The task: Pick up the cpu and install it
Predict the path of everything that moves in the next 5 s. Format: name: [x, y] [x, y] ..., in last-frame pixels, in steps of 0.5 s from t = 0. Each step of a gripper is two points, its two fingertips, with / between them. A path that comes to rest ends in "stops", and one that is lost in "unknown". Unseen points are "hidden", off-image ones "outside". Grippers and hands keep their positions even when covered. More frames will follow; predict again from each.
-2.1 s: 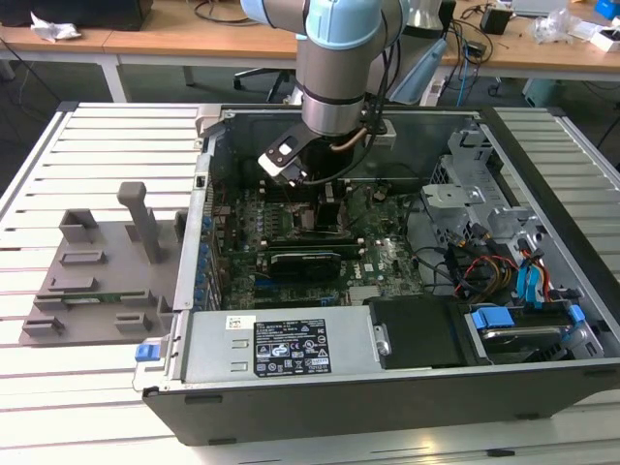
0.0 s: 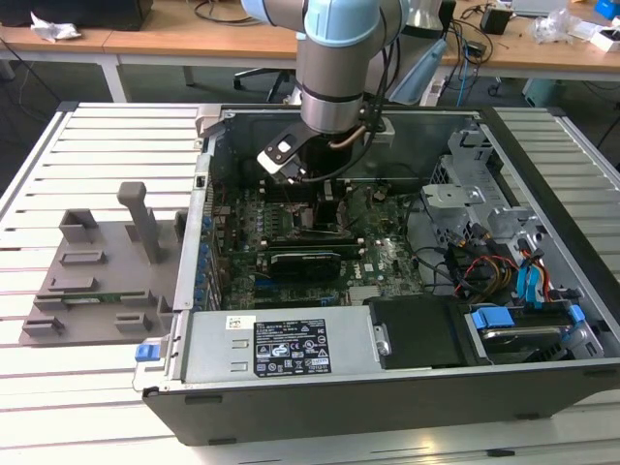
gripper: [319, 232]/[315, 210] [319, 230]/[315, 209] [319, 228]/[315, 206] [319, 227]/[315, 205] [318, 224]/[316, 210] [317, 218]/[317, 217] [317, 218]/[317, 218] [319, 219]/[318, 219] [321, 219]/[321, 219] [322, 217]/[322, 217] [323, 214]/[322, 214]

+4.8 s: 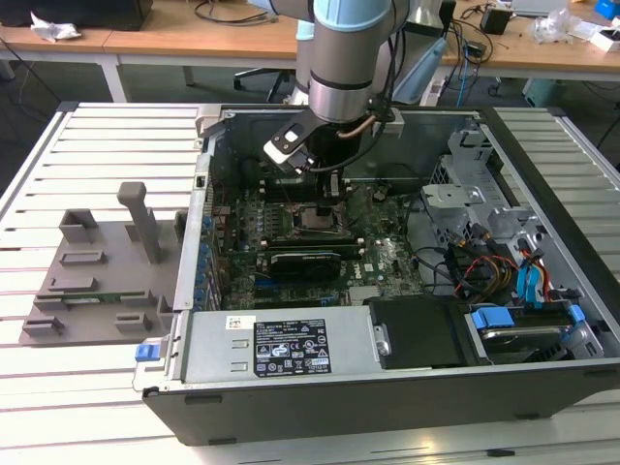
gripper: [322, 215]/[322, 215] [323, 212]/[323, 212] [323, 207]/[323, 207] [324, 203]/[324, 202] [324, 199]/[324, 198] [325, 194]/[325, 194] [325, 191]/[325, 191] [326, 188]/[326, 188] [326, 185]/[326, 185] stops

